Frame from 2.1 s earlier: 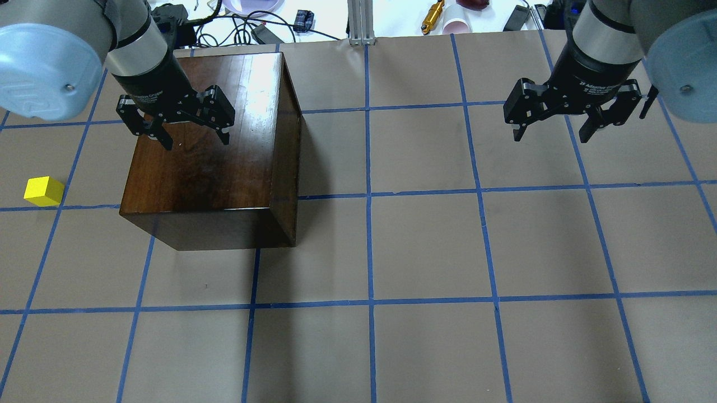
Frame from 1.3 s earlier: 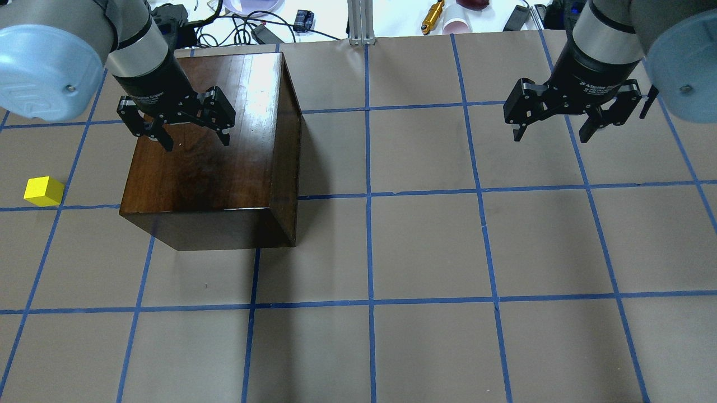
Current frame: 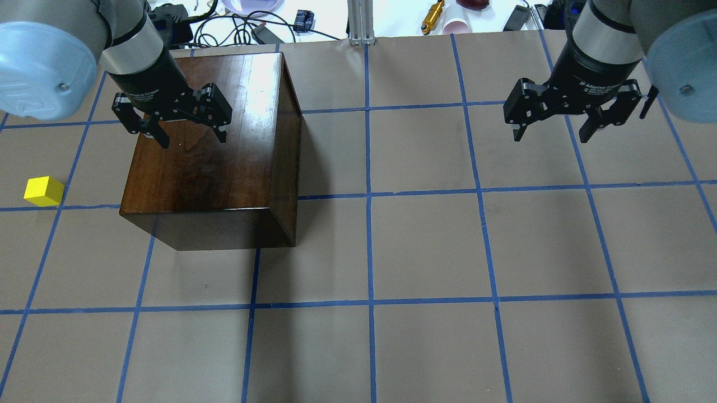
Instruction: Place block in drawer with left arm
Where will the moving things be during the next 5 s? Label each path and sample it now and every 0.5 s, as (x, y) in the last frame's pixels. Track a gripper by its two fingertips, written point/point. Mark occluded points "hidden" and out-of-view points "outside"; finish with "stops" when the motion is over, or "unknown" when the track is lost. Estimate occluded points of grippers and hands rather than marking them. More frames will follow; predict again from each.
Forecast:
left gripper: (166, 147)/(223, 141) (163, 145)/(220, 139) (146, 139)/(204, 131) (81, 119)/(139, 111) (22, 123)/(75, 115) (41, 135)/(86, 127) (59, 146)/(96, 139) (86, 146)/(120, 139) (97, 147)/(130, 141) (106, 149)/(136, 141) (115, 151)/(141, 140)

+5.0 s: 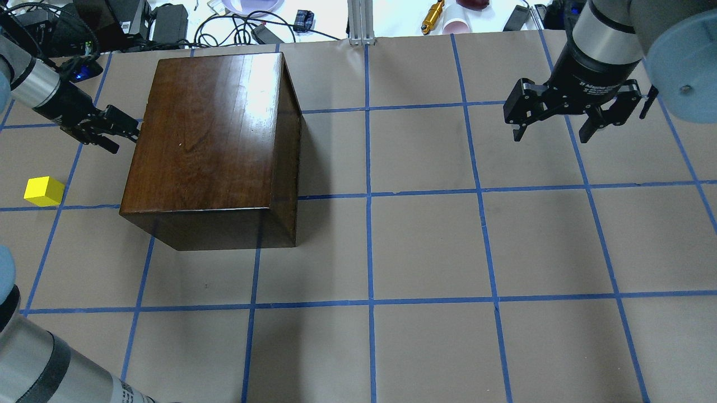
wooden drawer: (204, 148) (204, 148) (204, 148) (201, 148) (196, 148) (193, 148) (191, 148) (190, 148) (187, 148) (184, 148) (181, 148)
left gripper: (115, 151)/(141, 140) (116, 152)/(141, 140) (117, 153)/(141, 141) (114, 153)/(138, 141) (107, 151)/(134, 142) (106, 150)/(132, 142) (103, 149)/(130, 142) (102, 149)/(129, 142) (100, 150)/(126, 143) (96, 148)/(123, 143) (94, 147)/(120, 143)

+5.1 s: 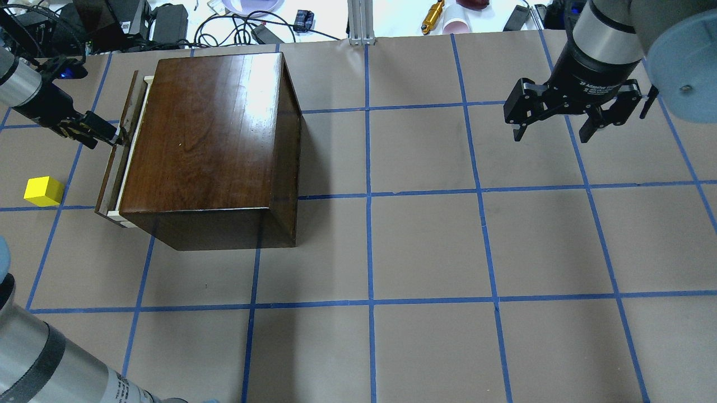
wooden drawer: (180, 148) (172, 149) (167, 149) (163, 149) (157, 149) (151, 150) (145, 150) stops
left gripper: (93, 147)/(120, 143) (85, 147)/(112, 142) (79, 146)/(106, 142) (76, 144)/(103, 142) (71, 142)/(98, 142) (64, 142)/(91, 142) (59, 142)/(87, 143) (54, 141)/(83, 143) (47, 139)/(79, 142) (7, 140)/(31, 142) (0, 152)/(22, 148)

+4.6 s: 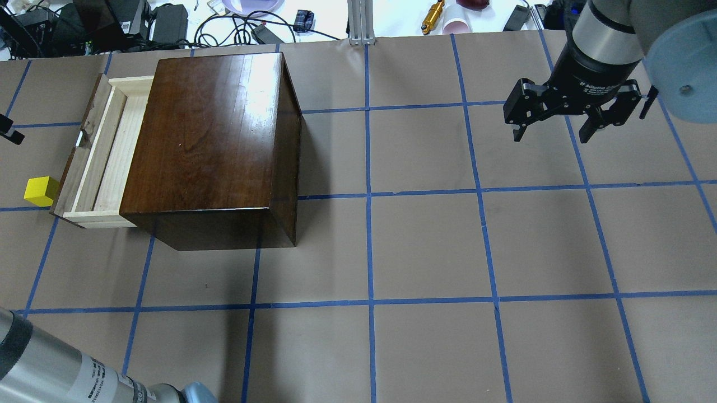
yellow block: (44, 191) (44, 191) (44, 191) (44, 191) (44, 191) (41, 190) (29, 176) (5, 148) (29, 123) (67, 106) (95, 127)
left gripper: (0, 140)/(21, 141) (0, 154)/(22, 150) (4, 171)/(42, 163) (17, 181)/(53, 173) (25, 188)/(59, 180) (24, 187)/(57, 183) (16, 172)/(42, 172) (3, 142)/(15, 143) (18, 115)/(42, 119) (44, 95)/(83, 101) (73, 119)/(110, 122)

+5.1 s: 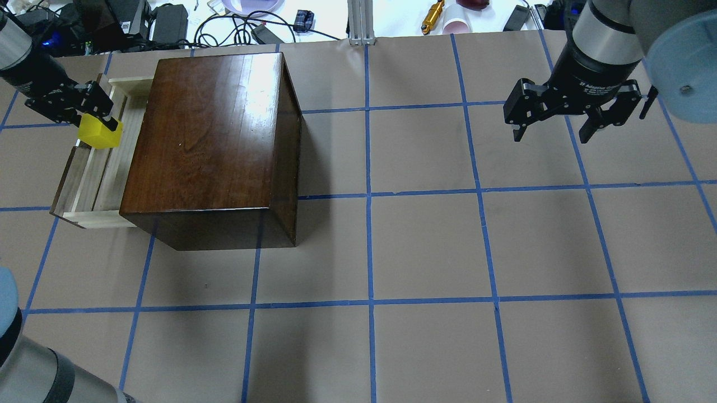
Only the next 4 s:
yellow block: (100, 131) (113, 140) (117, 143) (122, 144) stops
left gripper: (78, 123)/(115, 127) (93, 132)/(128, 135) (99, 135)/(134, 137) (97, 138)/(134, 133) (85, 134)/(124, 126) (72, 118)/(118, 113) (91, 104)/(144, 100) (151, 117)/(206, 114) (169, 137)/(225, 135)

